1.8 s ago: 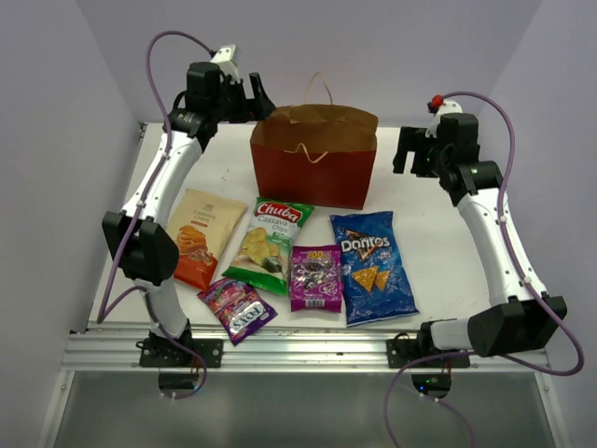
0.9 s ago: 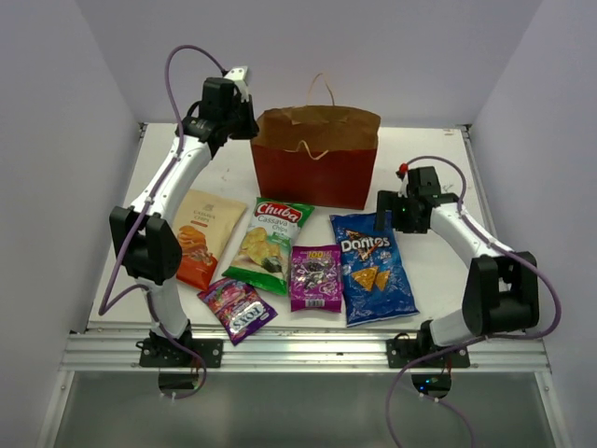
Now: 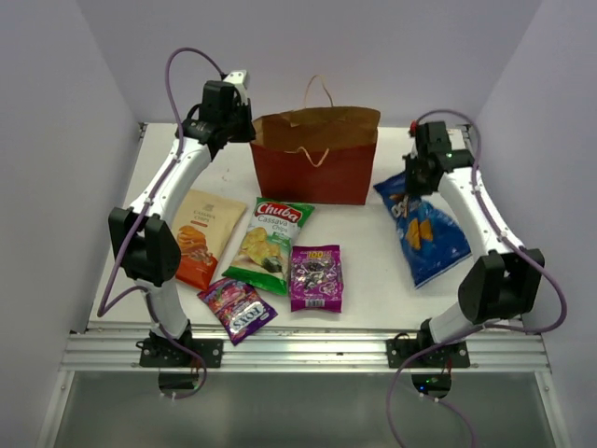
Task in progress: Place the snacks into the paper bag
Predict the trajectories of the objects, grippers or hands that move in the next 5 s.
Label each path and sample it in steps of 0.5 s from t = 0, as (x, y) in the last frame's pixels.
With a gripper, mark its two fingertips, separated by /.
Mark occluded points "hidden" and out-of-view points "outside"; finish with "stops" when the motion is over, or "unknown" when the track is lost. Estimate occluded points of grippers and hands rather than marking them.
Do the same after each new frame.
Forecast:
blue Doritos bag: (422, 227) (403, 107) (369, 49) (333, 77) (322, 104) (318, 138) (316, 160) (316, 160) (315, 164) (309, 172) (310, 171)
green Chuba chips bag: (269, 244) (269, 244) (269, 244) (269, 244) (269, 244) (269, 244) (269, 244) (269, 244) (267, 245) (256, 251) (258, 239)
robot's right gripper: (411, 193)/(413, 193) (425, 72)/(428, 72) (370, 8)/(373, 8) (329, 52)/(331, 51) (325, 92)/(327, 91) (313, 130)/(333, 120) (303, 106)/(333, 84) (288, 234)/(310, 215) (282, 255)/(302, 240) (257, 274)/(272, 259) (267, 261)/(268, 261)

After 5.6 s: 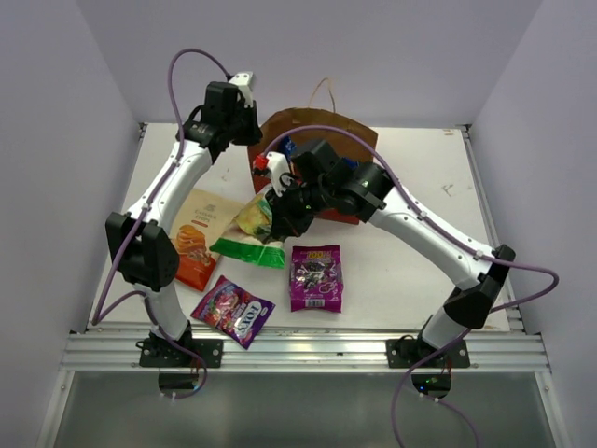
green Chuba chips bag: (262, 222) (270, 169) (299, 137) (293, 154) (301, 155) (304, 154) (309, 154) stops
magenta grape candy bag: (316, 278) (316, 278) (316, 278) (316, 278) (316, 278) (316, 278) (316, 278) (316, 278) (317, 278) (334, 268) (351, 205)
robot's right gripper: (273, 233)/(273, 232) (278, 182)/(278, 181) (305, 145)/(305, 145) (305, 164)/(305, 164) (319, 163)/(319, 163) (315, 161)/(336, 153) (325, 157)/(352, 144) (335, 258)/(355, 251) (329, 279)/(347, 274) (331, 275)/(331, 275) (372, 187)/(372, 187)

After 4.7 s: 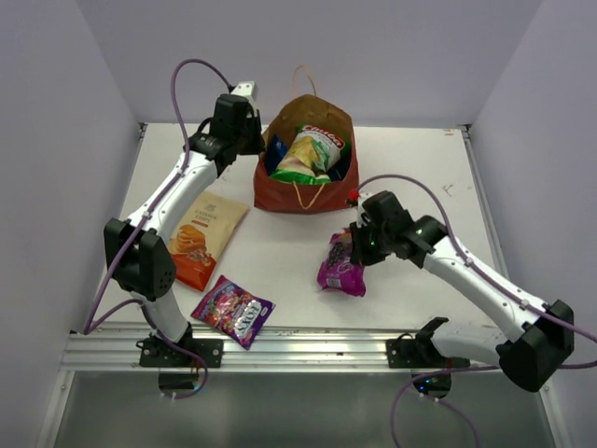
red paper bag: (306, 158) (306, 158) (292, 156) (289, 157) stops
blue Doritos bag: (307, 163) (307, 163) (292, 163) hidden hidden hidden (287, 165) stops
green Chuba chips bag: (309, 156) (309, 156) (293, 151) (292, 153) stops
magenta grape candy bag: (344, 262) (356, 156) (309, 126) (296, 144) (286, 159) (284, 167) (283, 168) (282, 170) (281, 172) stops
purple Fox's candy bag: (233, 312) (233, 312) (233, 312) (233, 312) (233, 312) (233, 312) (233, 312) (233, 312) (230, 312) (221, 312) (221, 313)
robot's left gripper: (265, 143)/(265, 143) (264, 142)/(264, 142) (261, 143)/(261, 143) (260, 144)/(260, 144) (259, 143)/(259, 143) (258, 143)/(258, 143) (257, 143)/(257, 143) (257, 144)/(257, 144) (255, 149)/(255, 149) stops
robot's right gripper: (352, 259)/(353, 259) (367, 155)/(367, 155) (314, 121)/(314, 121) (302, 127)/(302, 126) (284, 157)/(285, 156) (274, 148)/(295, 136) (257, 214)/(269, 190) (270, 300)/(277, 279) (253, 322)/(259, 300) (238, 310)/(245, 287) (239, 309)/(239, 308)

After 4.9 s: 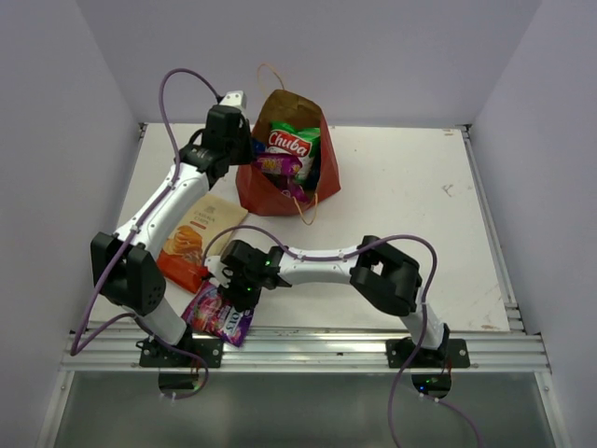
purple Fox's candy bag: (219, 314) (236, 263) (261, 170) (282, 138) stops
robot's right gripper: (239, 310)/(240, 307) (255, 282)/(255, 281) (290, 148)/(291, 147) (289, 139)/(289, 139) (260, 152)/(285, 132) (251, 171)/(276, 140) (235, 275)/(248, 244) (204, 278)/(219, 250) (195, 269)/(213, 242) (165, 252)/(183, 224) (191, 254)/(193, 250)

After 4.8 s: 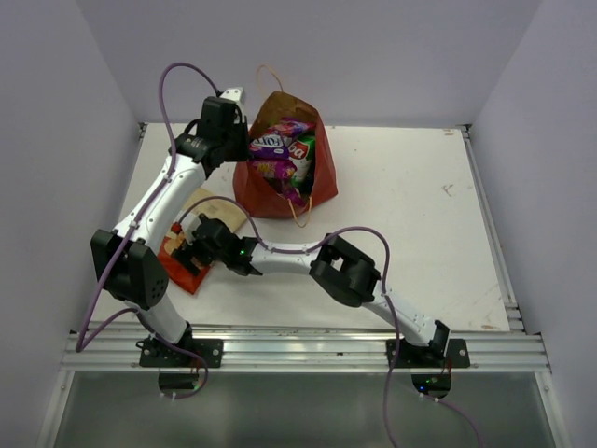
green Chuba chips bag: (292, 164) (292, 164) (292, 164) (292, 164) (292, 164) (292, 164) hidden (288, 168) (286, 170) (288, 174) (290, 180)
purple Fox's candy bag: (279, 140) (279, 140) (279, 140) (279, 140) (279, 140) (279, 140) hidden hidden hidden hidden (271, 151)
tan and orange chips bag: (194, 240) (198, 242) (205, 253) (208, 257) (209, 255) (242, 272) (260, 180) (253, 125) (247, 121) (273, 136) (289, 147)
robot's left gripper: (250, 151)/(250, 151) (251, 151)/(251, 151) (251, 151)/(251, 151) (251, 151)/(251, 151) (251, 151)/(251, 151) (250, 151)/(250, 151) (242, 147)/(242, 147) (242, 147)/(242, 147) (237, 149)/(237, 149) (238, 149)/(238, 149) (242, 152)/(242, 152)
robot's right gripper: (183, 263)/(199, 238) (192, 262)/(200, 250) (203, 289)/(212, 260) (214, 294)/(220, 267) (218, 285)/(220, 280) (241, 295)/(242, 290) (263, 210)/(267, 204) (266, 143)/(272, 139) (256, 119)/(261, 118) (282, 147)/(286, 147) (308, 153)/(312, 153)

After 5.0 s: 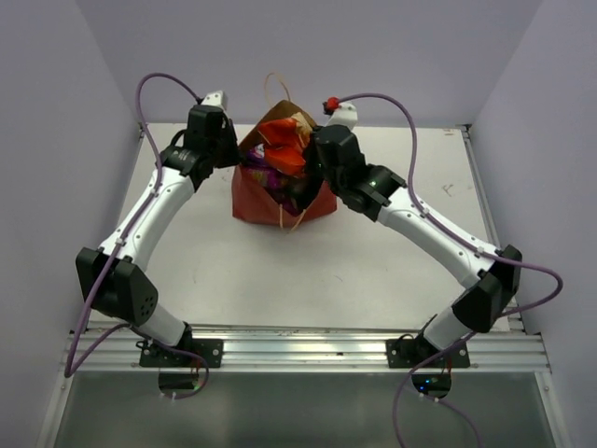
red paper bag: (283, 168) (269, 167) (268, 168) (268, 168) (269, 170) (269, 170) (269, 170) (269, 170) (269, 170) (275, 175) (291, 188)
purple Fox's candy bag: (271, 151) hidden (257, 141) hidden (256, 139) (256, 139) (255, 140) (255, 140) (254, 143) (257, 150) hidden
tan and orange chips bag: (287, 147) (271, 147) (271, 152) (268, 157) (269, 167) (268, 170) (268, 171) (267, 170) (271, 172) (273, 175) (281, 183)
robot's left gripper: (242, 153)/(242, 153) (235, 159)/(235, 159) (235, 159)/(235, 159) (238, 146)/(238, 146) (238, 147)/(238, 147) (240, 153)/(240, 153) (239, 150)/(242, 149) (237, 153)/(241, 152) (236, 153)/(236, 153) (231, 156)/(231, 156) (229, 171)/(229, 171)
robot's right gripper: (305, 152)/(309, 152) (267, 162)/(270, 161) (267, 172)/(268, 172) (260, 151)/(287, 138) (285, 124)/(315, 115) (283, 137)/(310, 129) (282, 146)/(308, 138) (283, 147)/(307, 140) (298, 150)/(299, 150) (313, 159)/(313, 159) (330, 163)/(330, 163)

